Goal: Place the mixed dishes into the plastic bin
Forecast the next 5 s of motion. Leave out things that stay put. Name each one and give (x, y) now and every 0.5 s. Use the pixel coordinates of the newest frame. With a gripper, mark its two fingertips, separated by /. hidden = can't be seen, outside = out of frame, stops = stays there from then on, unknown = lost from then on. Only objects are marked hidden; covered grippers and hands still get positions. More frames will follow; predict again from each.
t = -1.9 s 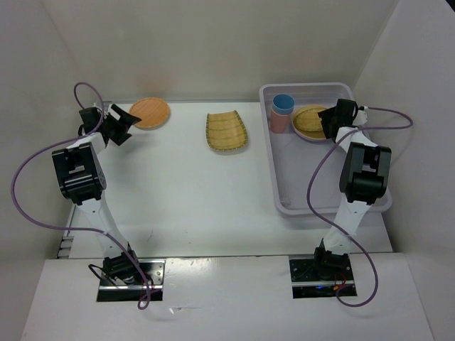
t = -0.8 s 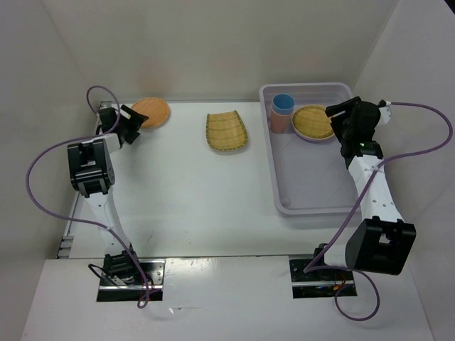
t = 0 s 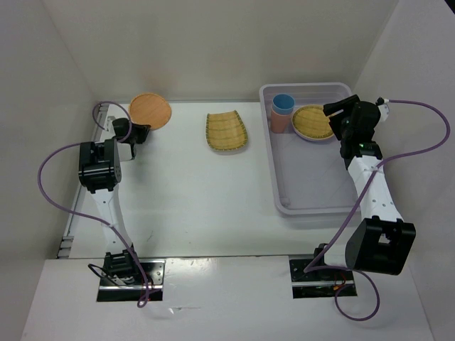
round orange wicker plate: (150, 112) (151, 115) (152, 115) (162, 116) (184, 138) (187, 146) (189, 147) (193, 146) (266, 118) (333, 115) (331, 114)
robot's left gripper: (149, 127)/(149, 126) (147, 127)/(147, 127) (140, 123)/(140, 123) (148, 130)/(148, 130) (162, 151)/(162, 151) (165, 156)/(165, 156) (168, 158)/(168, 158) (166, 158)/(171, 156) (152, 148)/(163, 139) (161, 142)/(175, 132) (169, 140)/(182, 130)
robot's right gripper: (326, 106)/(334, 121) (324, 105)/(332, 120) (303, 104)/(315, 114) (264, 115)/(277, 116) (224, 139)/(234, 134) (218, 142)/(226, 135) (200, 151)/(205, 146) (203, 146)/(203, 146) (283, 114)/(283, 114) (338, 123)/(339, 123) (331, 122)/(331, 122)

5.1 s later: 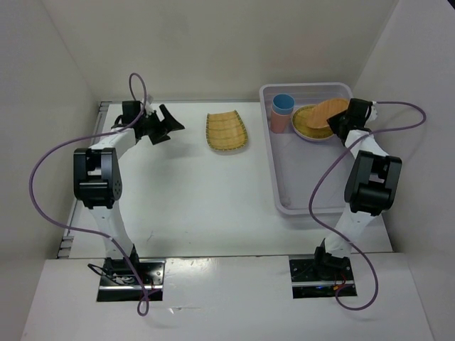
round orange wicker plate: (329, 114) (318, 118) (314, 119) stops
scoop-shaped yellow bamboo tray: (226, 131) (226, 131) (226, 131) (226, 131) (226, 131) (227, 131) (228, 132) (216, 118) (219, 124) (224, 132) (223, 130)
robot's left gripper: (171, 137)/(184, 128) (178, 134)/(191, 125) (184, 136)/(198, 128) (191, 138)/(206, 131) (200, 141)/(215, 135) (208, 140)/(217, 134) (213, 136)/(213, 136) (197, 121)/(197, 121) (202, 124)/(202, 124) (206, 128)/(206, 128) (206, 129)/(206, 129)
robot's right gripper: (329, 121)/(330, 121) (320, 122)/(321, 124) (316, 119)/(325, 133) (329, 108)/(343, 123) (318, 123)/(335, 134) (308, 124)/(325, 133) (302, 126)/(318, 133) (264, 132)/(279, 134) (245, 133)/(258, 133) (236, 138)/(249, 137) (237, 133)/(239, 133)

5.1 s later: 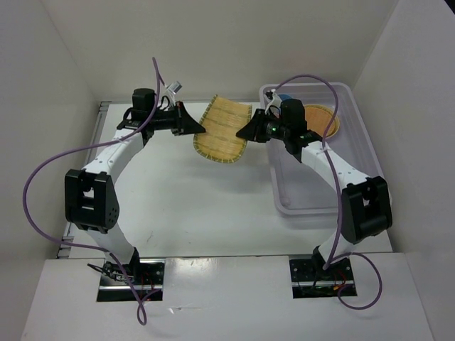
scoop-shaped yellow bamboo tray: (223, 130) (234, 128) (296, 107) (351, 92) (331, 108) (322, 112) (319, 113) stops
robot's left gripper: (206, 130)/(206, 130) (192, 131)/(202, 127) (175, 129)/(184, 123) (176, 133)/(185, 127) (176, 134)/(185, 127) (177, 136)/(186, 128) (177, 135)/(186, 127) (176, 136)/(186, 129) (168, 131)/(186, 129) (165, 138)/(185, 137) unknown
robot's right gripper: (237, 134)/(239, 134) (247, 133)/(247, 133) (307, 104)/(307, 104) (360, 104)/(361, 104) (339, 122)/(339, 122) (333, 117)/(333, 117) (329, 118)/(329, 120) (328, 116)/(339, 132) (326, 104)/(345, 120) (327, 124)/(348, 138) unknown

